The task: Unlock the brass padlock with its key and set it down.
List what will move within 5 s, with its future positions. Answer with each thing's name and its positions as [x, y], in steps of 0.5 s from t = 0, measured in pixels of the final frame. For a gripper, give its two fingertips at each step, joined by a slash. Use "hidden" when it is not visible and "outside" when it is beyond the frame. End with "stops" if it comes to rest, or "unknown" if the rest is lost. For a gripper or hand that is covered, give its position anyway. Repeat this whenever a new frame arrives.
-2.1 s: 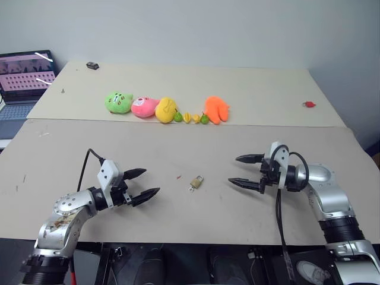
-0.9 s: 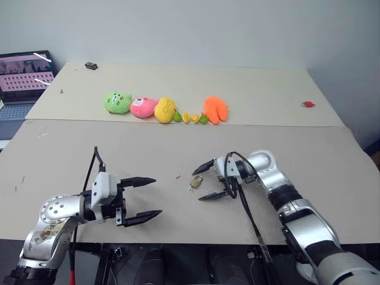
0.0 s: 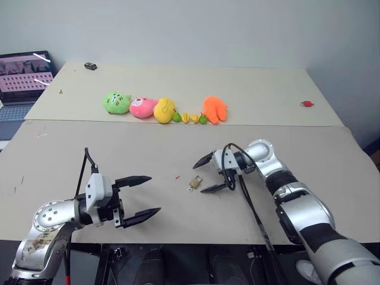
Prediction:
brass padlock: [197, 182] [197, 182] [195, 181] [196, 182] [198, 180] [199, 176] [201, 172] [194, 169] [194, 170] [192, 171] [190, 171]
small silver key: [192, 189] [192, 189] [187, 185] [187, 185] [188, 182] [190, 178] [192, 173] [184, 170] [183, 170] hidden hidden
left gripper: [152, 178]/[161, 208] [152, 176]/[162, 206] [152, 176]/[163, 206] [153, 170]/[164, 200] [156, 168]/[166, 191] [162, 169]/[168, 182] [167, 170]/[169, 172] [182, 172]/[184, 172] [158, 151]/[171, 166] [171, 161]/[178, 170] [187, 171]/[185, 173]
right gripper: [193, 168]/[200, 192] [190, 169]/[197, 192] [192, 174]/[195, 187] [193, 176]/[197, 188] [196, 176]/[198, 187] [198, 172]/[200, 183] [200, 168]/[201, 178] [193, 164]/[194, 175] [194, 164]/[194, 176] [192, 165]/[192, 177] [190, 166]/[190, 177]

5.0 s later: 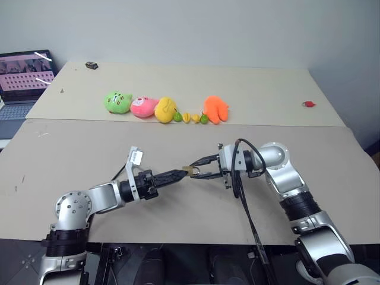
left gripper: [188, 172]/[186, 173] [188, 172]/[186, 173] [185, 169]/[183, 170] [182, 173]/[181, 175] [183, 174]/[182, 174] [183, 172]/[182, 173] [183, 170]/[183, 171] [183, 170]/[183, 171] [182, 170]/[181, 171] [176, 160]/[175, 162] [177, 163]/[176, 165]

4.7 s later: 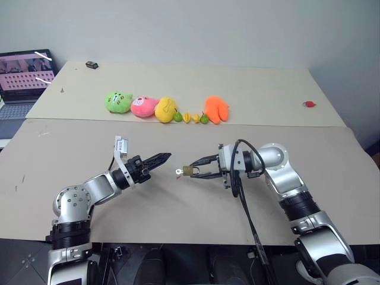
left gripper: [172, 154]/[170, 156] [180, 170]/[179, 171] [180, 171]/[179, 172] [182, 172]/[181, 173] [184, 172]/[183, 173] [183, 175]/[184, 176] [181, 175]/[181, 177] [180, 172]/[179, 173] [182, 172]/[181, 173] [184, 171]/[184, 173] [186, 171]/[186, 173]

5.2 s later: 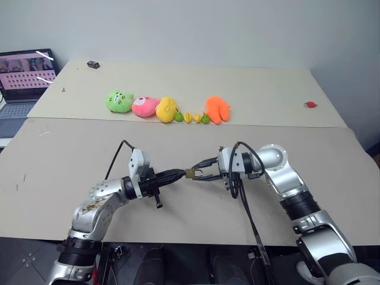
brass padlock: [193, 173] [192, 173] [192, 173] [191, 171] [191, 170] [191, 169] [191, 170] [191, 170] [192, 170] [194, 171] [187, 162]
left gripper: [186, 171]/[186, 173] [186, 166]/[184, 169] [190, 173]/[188, 175] [198, 171]/[196, 173] [197, 170]/[195, 171] [197, 169]/[195, 171] [195, 167]/[194, 169] [194, 170]/[192, 172] [193, 170]/[192, 172] [195, 171]/[194, 172] [188, 161]/[186, 163]
right gripper: [191, 168]/[192, 179] [191, 167]/[191, 178] [191, 167]/[191, 178] [189, 166]/[191, 177] [189, 164]/[191, 175] [189, 164]/[190, 175] [189, 164]/[190, 175] [190, 165]/[191, 176] [190, 165]/[191, 176] [191, 158]/[193, 183] [206, 157]/[206, 167]

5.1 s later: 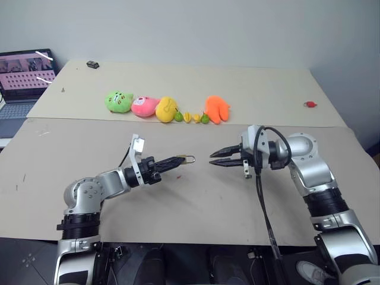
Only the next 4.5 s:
brass padlock: [185, 160] [192, 162] [193, 164] [193, 164] [192, 163] [192, 164] [182, 166] [159, 170] [158, 172] [161, 171]
left gripper: [186, 159]/[184, 160] [194, 162]/[192, 163] [195, 163]/[193, 165] [195, 163]/[193, 164] [194, 161]/[192, 163] [194, 161]/[192, 163] [184, 164]/[183, 166] [159, 165]/[162, 168] [137, 157]/[149, 163] [111, 149]/[127, 148]
right gripper: [210, 157]/[209, 162] [195, 159]/[195, 160] [193, 160]/[194, 162] [198, 157]/[198, 159] [201, 153]/[202, 155] [197, 162]/[197, 164] [202, 167]/[202, 169] [202, 167]/[203, 169] [207, 159]/[208, 160] [226, 126]/[227, 128]

